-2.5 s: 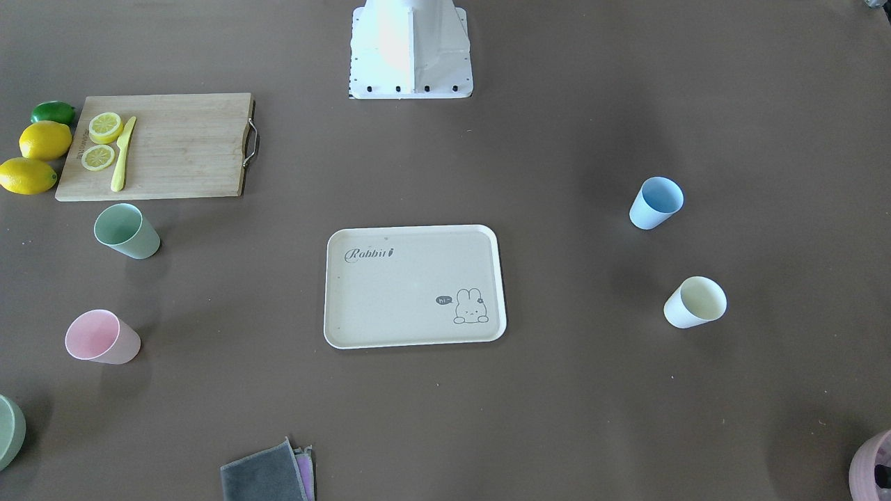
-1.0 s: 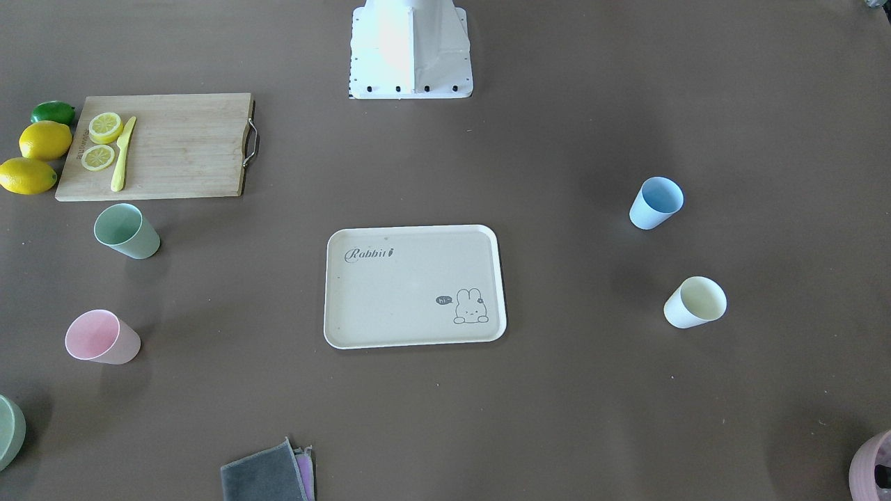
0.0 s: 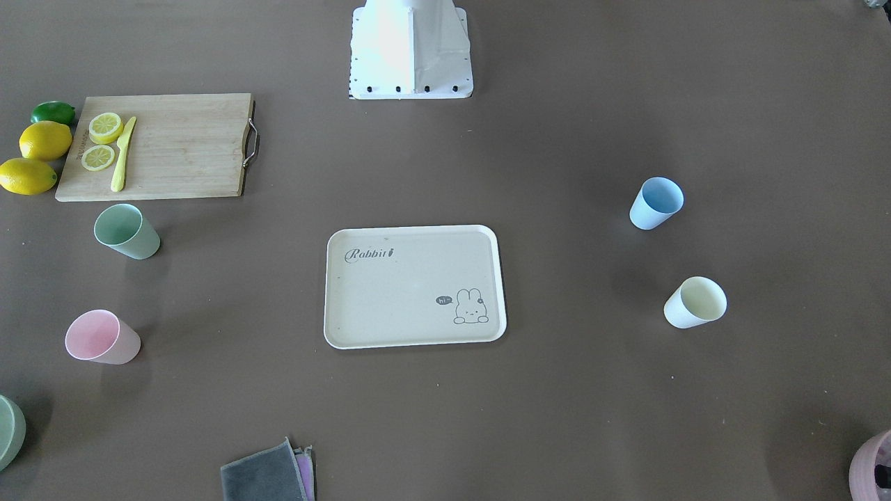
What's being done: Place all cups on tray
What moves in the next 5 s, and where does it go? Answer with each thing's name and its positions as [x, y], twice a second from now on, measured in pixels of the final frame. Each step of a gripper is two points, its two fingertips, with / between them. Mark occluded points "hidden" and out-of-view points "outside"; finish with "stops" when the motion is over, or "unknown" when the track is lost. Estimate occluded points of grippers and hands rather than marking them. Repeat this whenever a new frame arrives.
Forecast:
cream cup: [695, 302] [695, 302] [695, 302] [695, 302] [692, 303] [675, 308] [646, 310] [581, 305] [516, 300] [466, 296] [466, 295]
robot's left gripper: outside [850, 274]/[795, 259] [783, 302]/[734, 289] [759, 315]/[710, 304] [733, 313]/[687, 302] [689, 317]/[686, 316] [608, 319]/[607, 319] [502, 302]/[500, 301] [485, 297]/[477, 296] [524, 308]/[476, 302] [683, 293]/[624, 282]
robot's right gripper: outside outside [30, 268]/outside [31, 268]/outside [30, 268]/outside [30, 267]/outside [29, 265]/outside [29, 266]/outside [32, 268]/outside [35, 272]/outside [45, 310]/outside

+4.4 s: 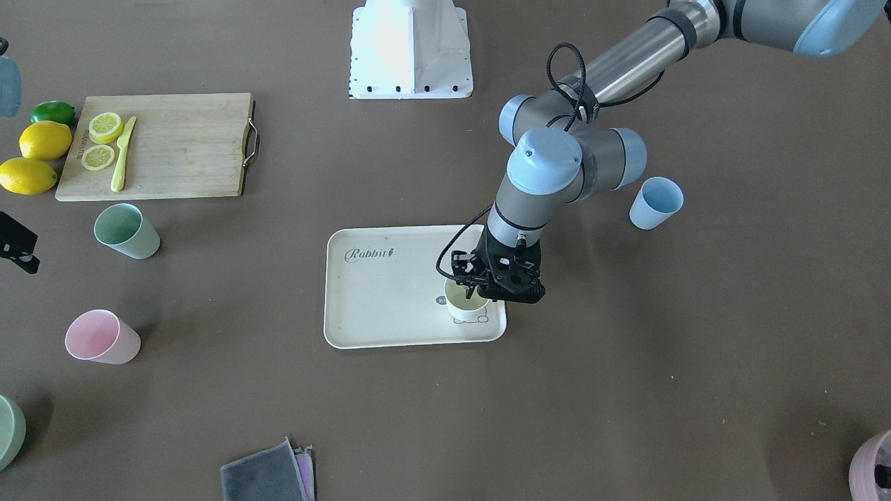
pink cup: [102, 337] [102, 337] [102, 337] [103, 337] [107, 339] [141, 336] [230, 326] [319, 316] [354, 311] stops
robot's left gripper: [507, 302]/[466, 297] [631, 301]/[574, 292] [798, 276]/[737, 260] [819, 271]/[757, 254] [819, 272]/[758, 255] [819, 272]/[758, 256] [818, 273]/[757, 256] [817, 273]/[755, 256] [815, 272]/[754, 257] [782, 266]/[724, 257] [735, 247]/[685, 238]
robot's right gripper: [34, 270]/outside [40, 299]/outside [67, 333]/[0, 343] [98, 334]/[37, 344] [98, 343]/[69, 348] [103, 350]/[101, 350] [218, 345]/[216, 345] [322, 316]/[320, 316] [354, 310]/[322, 308] [337, 320]/[280, 318] [243, 312]/[178, 314]

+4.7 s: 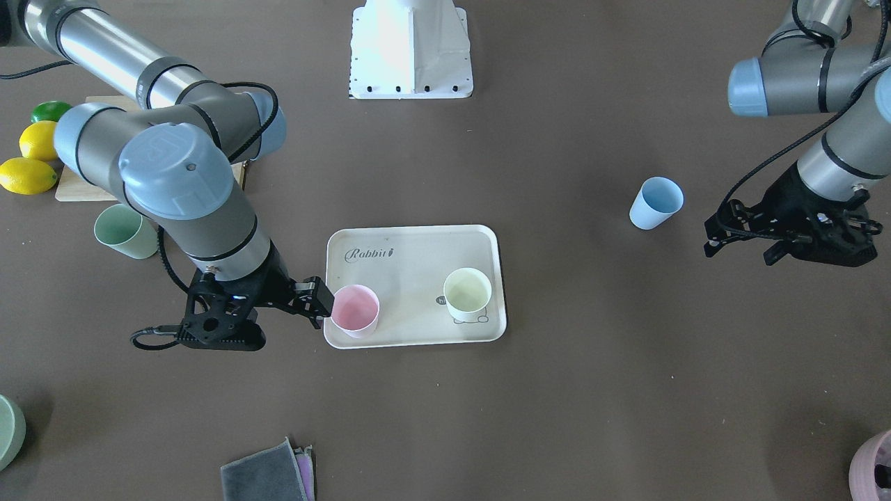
blue cup: [656, 203] [656, 203] [656, 203] [649, 204] [626, 209] [602, 214] [573, 219] [529, 228] [484, 237] [463, 241] [463, 240]
robot's left gripper: [763, 261]/[707, 253] [728, 239]/[679, 229] [720, 215]/[674, 203] [705, 210]/[661, 199] [680, 209]/[661, 203] [650, 212]/[648, 212] [578, 224]/[577, 223] [492, 231]/[491, 231] [482, 240]/[478, 240] [515, 253]/[483, 248] [679, 269]/[620, 255]
robot's right gripper: [315, 322]/[255, 320] [209, 306]/[142, 309] [163, 296]/[92, 302] [151, 295]/[81, 301] [120, 279]/[49, 286] [37, 259]/outside outside outside outside [8, 219]/outside [50, 210]/outside

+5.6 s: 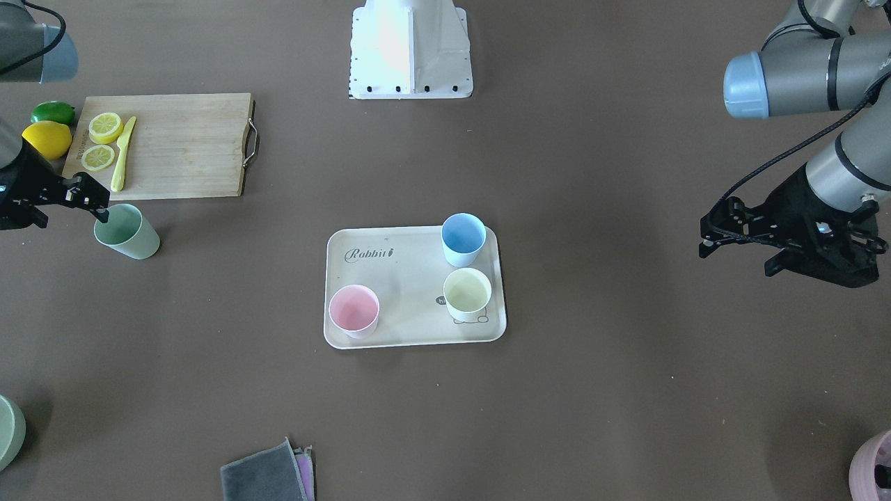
green cup: [127, 231] [127, 231] [131, 231] [179, 237] [228, 242] [287, 243] [345, 245] [361, 244] stops
robot's left gripper: [763, 270]/[702, 252] [766, 270]/[705, 252] [766, 270]/[705, 252] [766, 270]/[705, 252] [765, 270]/[704, 252] [763, 270]/[702, 252] [762, 270]/[701, 252] [767, 268]/[709, 250] [808, 266]/[749, 251] outside outside
robot's right gripper: [102, 218]/[44, 223] [117, 228]/[64, 232] [111, 235]/[90, 236] [127, 244]/[124, 245] [230, 244]/[228, 244] [327, 240]/[325, 240] [363, 243]/[330, 240] [318, 257]/[263, 258] [127, 247]/[62, 252] outside outside

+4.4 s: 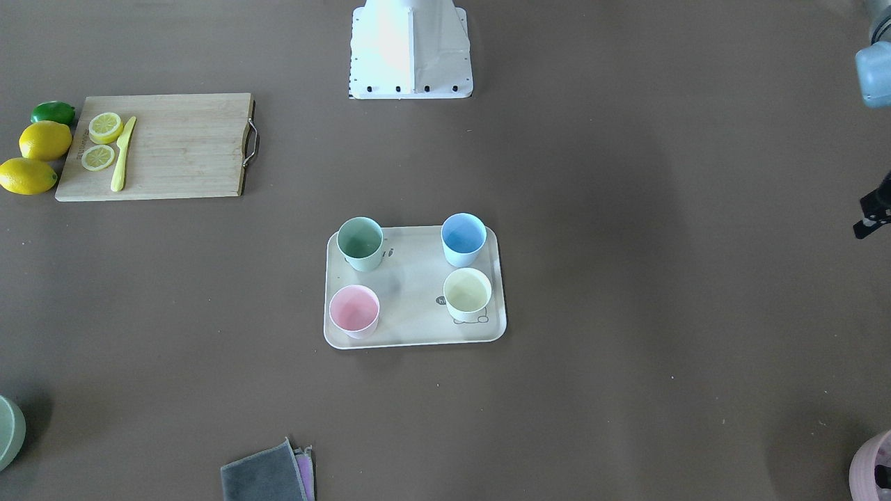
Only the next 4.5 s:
robot's left gripper: outside/[857, 235] outside outside outside outside outside outside outside outside outside

